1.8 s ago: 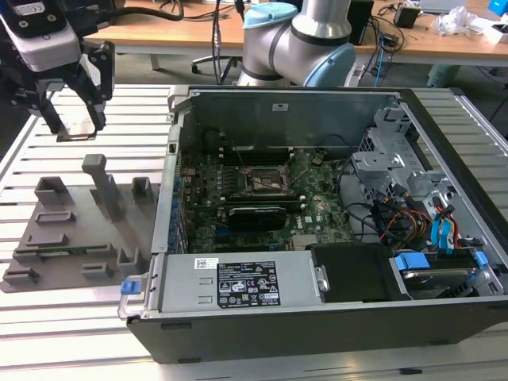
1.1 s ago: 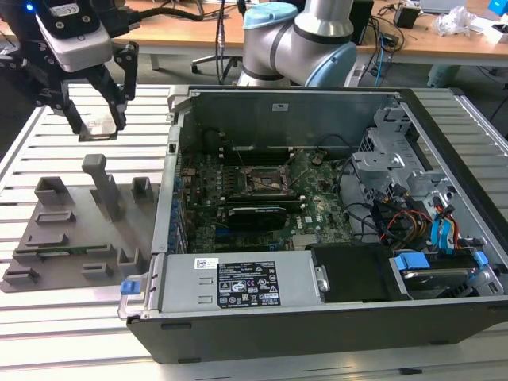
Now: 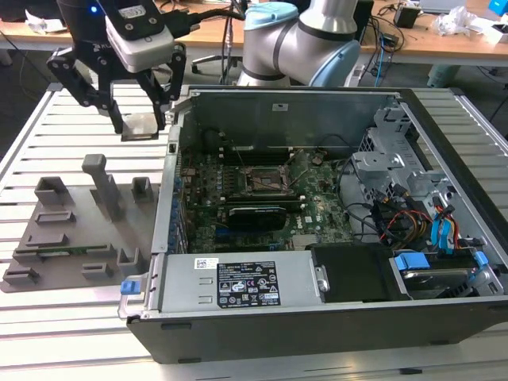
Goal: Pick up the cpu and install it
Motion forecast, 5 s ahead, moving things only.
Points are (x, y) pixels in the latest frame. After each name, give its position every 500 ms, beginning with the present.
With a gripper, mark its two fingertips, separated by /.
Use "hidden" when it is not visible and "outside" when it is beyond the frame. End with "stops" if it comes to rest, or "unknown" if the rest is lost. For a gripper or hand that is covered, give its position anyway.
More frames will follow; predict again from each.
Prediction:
silver square CPU: (140, 127) (156, 126) (171, 126) (185, 126) (196, 126) (209, 124) (222, 123) (232, 124) (244, 127) (252, 129) (259, 132)
gripper: (160, 130)/(124, 133) (176, 130)/(141, 133) (191, 130)/(157, 133) (203, 130)/(169, 133) (215, 129)/(181, 132) (225, 127)/(193, 129) (239, 125)/(208, 127) (248, 126)/(218, 128) (259, 129)/(230, 132) (267, 132)/(238, 135) (273, 135)/(244, 137)

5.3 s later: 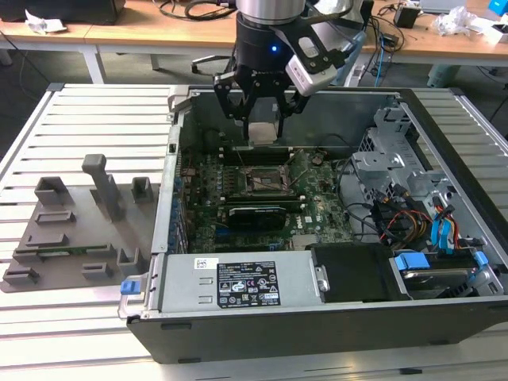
silver square CPU: (263, 133) (269, 137) (275, 140) (278, 142) (277, 143) (277, 145) stops
gripper: (275, 136)/(247, 138) (280, 138)/(253, 141) (288, 141)/(261, 144) (291, 145)/(265, 148) (290, 143)/(264, 146) (289, 143)/(264, 145) (288, 148)/(263, 150) stops

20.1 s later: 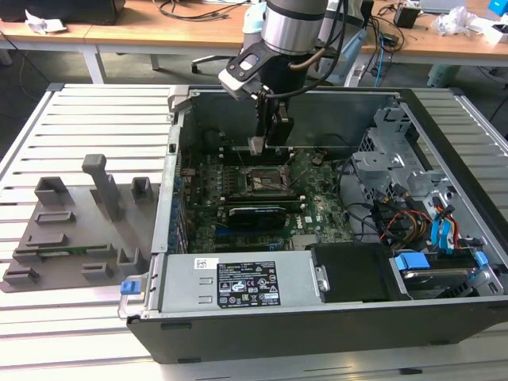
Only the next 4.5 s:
silver square CPU: (263, 145) (263, 146) (263, 146) (263, 147) (263, 149) (263, 151) (263, 152) (263, 153) stops
gripper: (266, 157)/(261, 140) (266, 157)/(261, 141) (266, 158)/(261, 141) (266, 159)/(261, 143) (266, 161)/(262, 145) (266, 162)/(262, 146) (266, 163)/(262, 147) (267, 165)/(262, 149) stops

